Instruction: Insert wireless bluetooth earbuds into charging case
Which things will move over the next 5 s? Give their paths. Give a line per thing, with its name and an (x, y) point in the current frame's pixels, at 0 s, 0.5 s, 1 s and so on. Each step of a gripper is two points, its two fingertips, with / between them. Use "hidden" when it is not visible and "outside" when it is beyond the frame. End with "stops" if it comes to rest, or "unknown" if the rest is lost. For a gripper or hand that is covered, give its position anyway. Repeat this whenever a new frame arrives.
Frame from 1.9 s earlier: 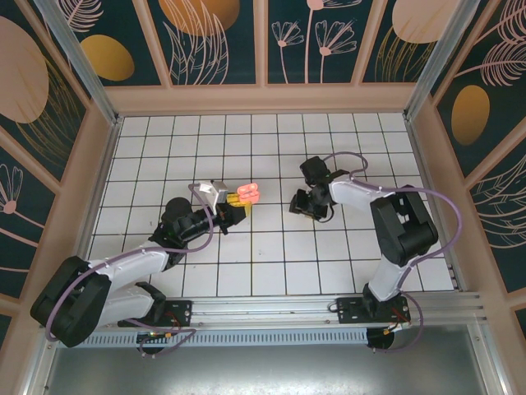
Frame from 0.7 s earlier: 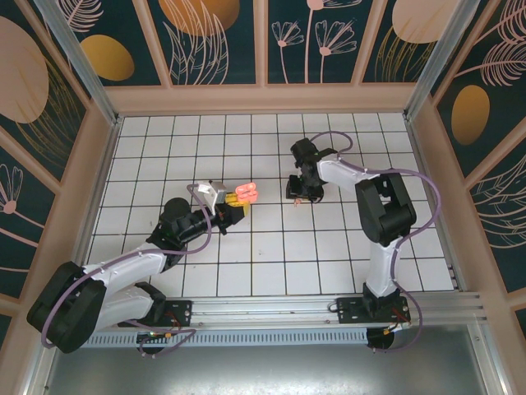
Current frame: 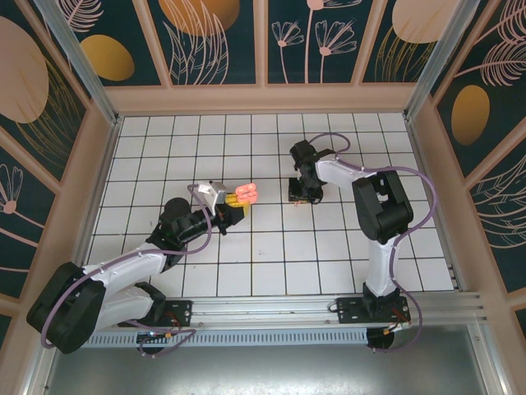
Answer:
pink earbud charging case: (247, 194) (247, 194) (247, 193) (250, 193) (252, 189) (252, 188) (252, 187) (252, 186) stops
small pink earbud: (297, 202) (297, 202) hidden hidden (222, 225) stops
robot's left gripper: (245, 198)/(248, 202) (245, 198)/(248, 202) (245, 198)/(248, 201) (248, 197)/(250, 201) (250, 193)/(253, 197) (251, 192)/(254, 195) (251, 191)/(253, 194) (251, 190)/(253, 193) stops
robot's right gripper: (295, 200)/(302, 200) (295, 201)/(301, 201) (287, 174)/(293, 174) (266, 171)/(272, 170) (262, 182)/(268, 181) (263, 180)/(269, 180) (261, 182)/(268, 181) (256, 183)/(265, 182) (253, 178)/(269, 174) (267, 168)/(279, 165) (271, 175)/(275, 174)

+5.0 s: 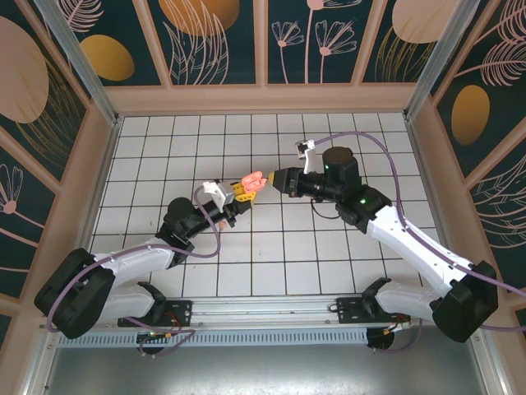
pink earbud charging case: (253, 182) (252, 181) (250, 180) (248, 179) (225, 178) (172, 178) (169, 184) (169, 184) (169, 184) (176, 186) (209, 179)
robot's left gripper: (252, 187)/(254, 190) (252, 185)/(255, 189) (252, 185)/(254, 189) (252, 185)/(255, 189) (224, 178)/(227, 180) (175, 183)/(178, 183) (172, 189)/(175, 189) (172, 190)/(175, 189) (172, 191)/(175, 190) (174, 191)/(177, 191) (208, 183)/(211, 185)
robot's right gripper: (271, 175)/(275, 174) (265, 181)/(268, 181) (260, 183)/(266, 182) (263, 183)/(272, 180) (261, 176)/(271, 176) (228, 206)/(240, 205) (219, 217)/(229, 215) (220, 223)/(230, 221) (219, 223)/(227, 221) (221, 222)/(226, 221) (244, 182)/(250, 182)

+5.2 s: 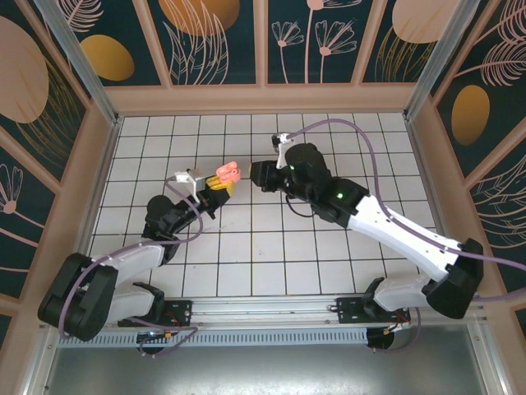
pink earbud charging case: (228, 173) (244, 171) (245, 171) (245, 170) (246, 170) (248, 173) (250, 175) (259, 180) (265, 197) (266, 210) (266, 211)
robot's left gripper: (229, 178)/(231, 181) (246, 176)/(248, 180) (246, 176)/(248, 179) (246, 175)/(248, 178) (246, 174)/(248, 178) (250, 176)/(252, 180) (251, 176)/(252, 180) (257, 171)/(259, 173) (266, 206)/(269, 205) (260, 216)/(268, 213) (226, 199)/(248, 192)
robot's right gripper: (252, 166)/(258, 165) (246, 167)/(251, 165) (242, 169)/(247, 167) (241, 170)/(248, 168) (239, 170)/(252, 164) (256, 154)/(269, 148) (248, 166)/(256, 160) (292, 151)/(301, 151) (312, 173)/(323, 178) (313, 175)/(324, 180) (327, 183)/(354, 191)

